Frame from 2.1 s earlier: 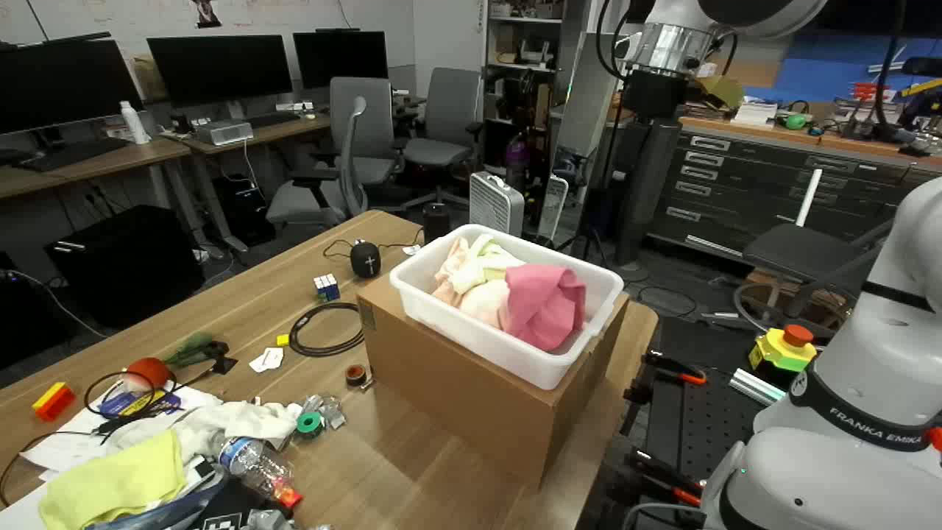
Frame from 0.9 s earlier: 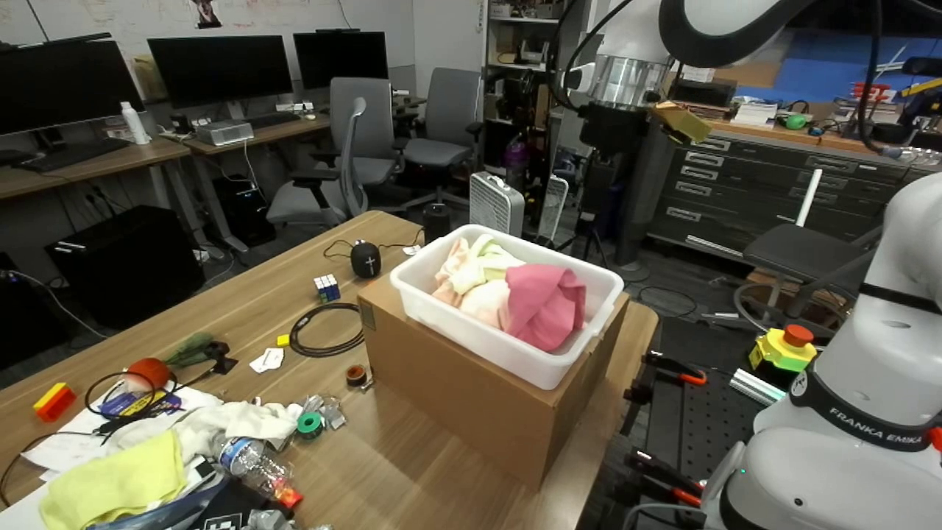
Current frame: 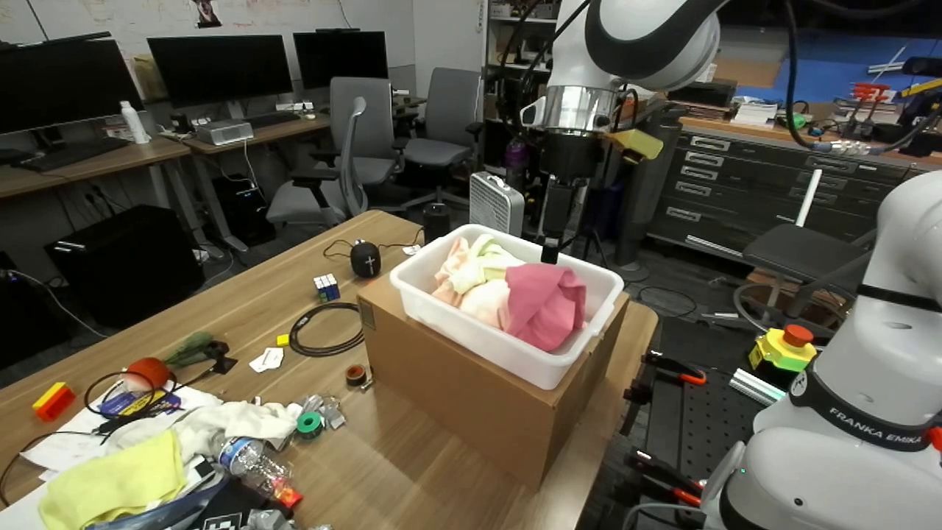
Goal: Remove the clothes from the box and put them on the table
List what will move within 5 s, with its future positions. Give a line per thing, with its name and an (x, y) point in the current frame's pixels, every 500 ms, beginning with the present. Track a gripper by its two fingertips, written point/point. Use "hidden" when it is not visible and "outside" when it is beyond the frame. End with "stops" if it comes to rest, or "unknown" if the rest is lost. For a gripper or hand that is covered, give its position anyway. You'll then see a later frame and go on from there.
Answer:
pink cloth: (543, 306) (543, 306) (543, 306) (543, 306) (543, 306) (543, 306) (541, 305) (534, 302) (524, 297) (497, 274) (461, 230)
gripper: (555, 247)/(550, 262) (546, 260)/(540, 277) (549, 263)/(541, 280) (555, 267)/(547, 283) (548, 266)/(537, 282) (549, 272)/(537, 288) (545, 284)/(533, 299) (525, 287)/(521, 293) (507, 280)/(505, 283) (488, 251)/(485, 254) (461, 200)/(459, 202)

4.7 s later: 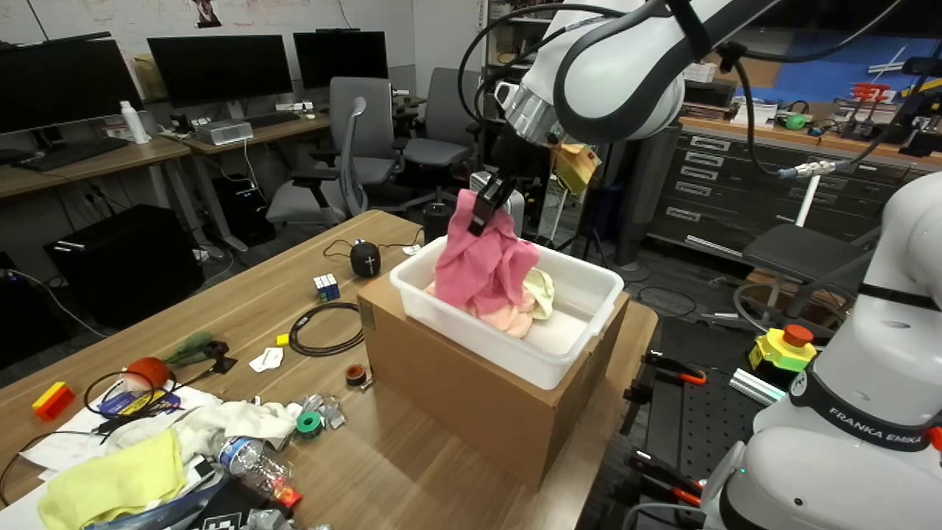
pink cloth: (483, 259) (441, 205) (441, 257) (444, 316) (462, 370) (462, 458) (450, 483) (445, 492) stops
gripper: (477, 230)/(475, 233) (449, 177)/(446, 179) (432, 213)/(431, 217) (446, 287)/(448, 293) (466, 336)/(470, 342) (465, 347)/(479, 368) (446, 284)/(472, 332) (459, 200)/(459, 235) (481, 208)/(464, 232) (486, 232)/(461, 252) (495, 246)/(467, 264)

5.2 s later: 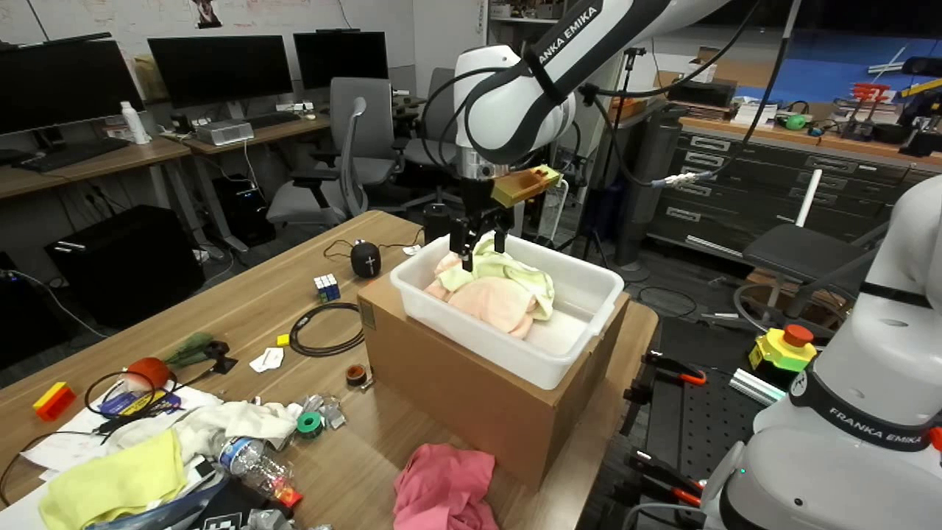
light green cloth: (500, 275) (500, 275) (500, 275) (502, 277) (504, 278) (503, 275) (501, 271) (486, 247) (468, 215) (451, 192) (433, 173)
gripper: (499, 251)/(470, 268) (504, 259)/(474, 275) (504, 260)/(473, 275) (504, 263)/(474, 279) (497, 267)/(473, 279) (486, 273)/(480, 276) (477, 267)/(474, 268) (466, 216)/(463, 216) (455, 172)/(451, 172) (435, 123)/(431, 122) (418, 93)/(415, 92)

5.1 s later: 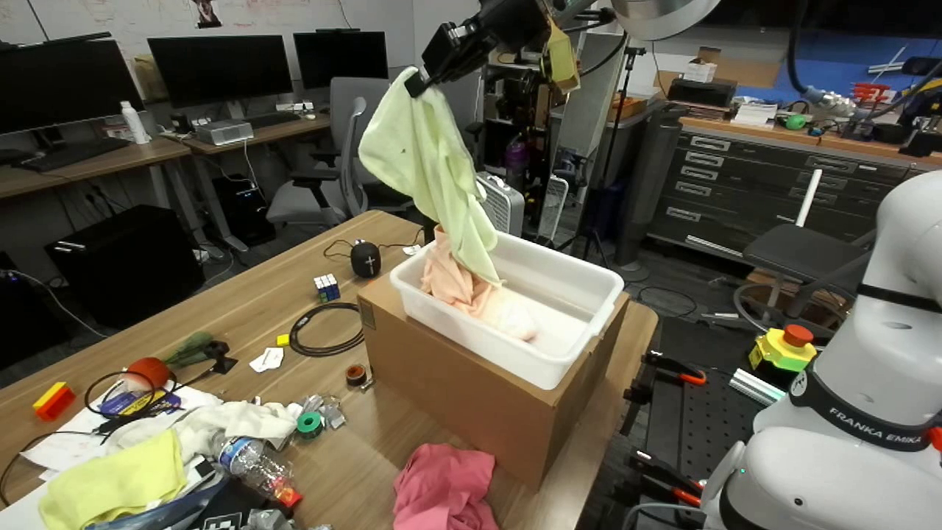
light green cloth: (428, 168) (411, 185) (416, 247) (452, 307) (447, 360) (443, 414) (449, 411) (459, 383) stops
gripper: (414, 91)/(411, 91) (391, 122)/(389, 123) (404, 207)/(405, 210) (447, 267)/(451, 271) (443, 318)/(447, 324) (417, 343)/(424, 354) (397, 314)/(424, 361) (412, 248)/(421, 299) (451, 237)/(440, 269) (465, 260)/(442, 287) (473, 272)/(445, 297)

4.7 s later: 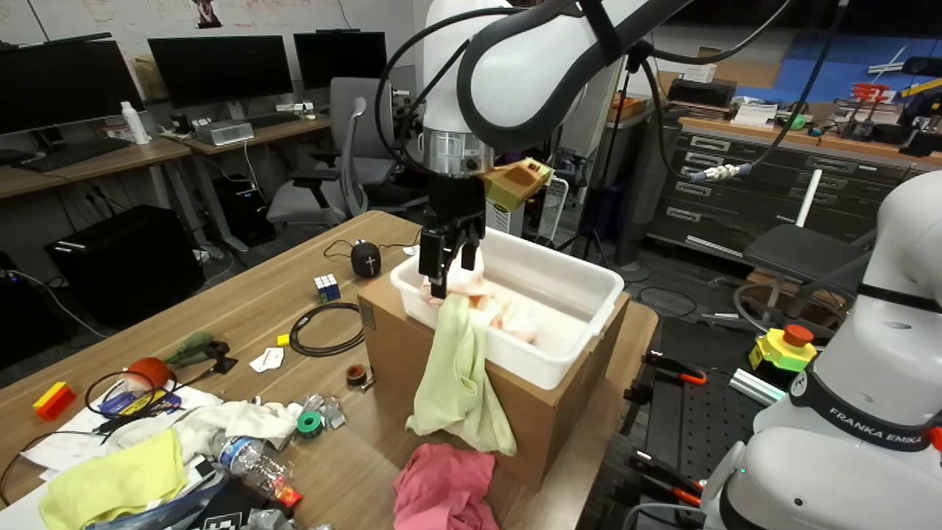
light green cloth: (459, 383) (459, 383) (459, 383) (459, 383) (457, 383) (454, 382) (449, 380) (444, 378) (441, 375) (422, 429) (417, 445)
peach cloth: (469, 292) (469, 293) (469, 294) (469, 295) (469, 295) (469, 296) (469, 296) (468, 294) (460, 285) (438, 257) (414, 230)
gripper: (467, 267)/(442, 294) (478, 270)/(449, 294) (486, 270)/(455, 293) (481, 272)/(451, 293) (477, 275)/(447, 296) (476, 275)/(447, 297) (470, 279)/(444, 297) (458, 287)/(449, 293) (443, 277)/(439, 279) (417, 223)/(413, 225) (401, 185)/(397, 187)

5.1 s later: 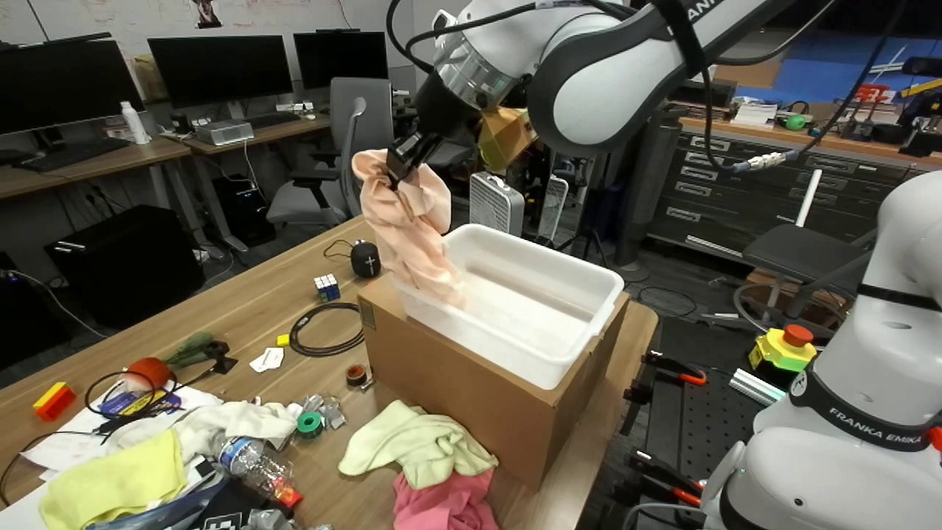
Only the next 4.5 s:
peach cloth: (408, 224) (382, 250) (352, 399) (434, 482) stops
gripper: (394, 181)/(391, 184) (364, 207)/(361, 212) (368, 284)/(368, 291) (407, 302)/(413, 334) (418, 244)/(426, 299) (452, 151)/(442, 190) (502, 121)/(482, 151) (547, 115)/(527, 146) (615, 143)/(603, 176) (644, 131)/(635, 170)

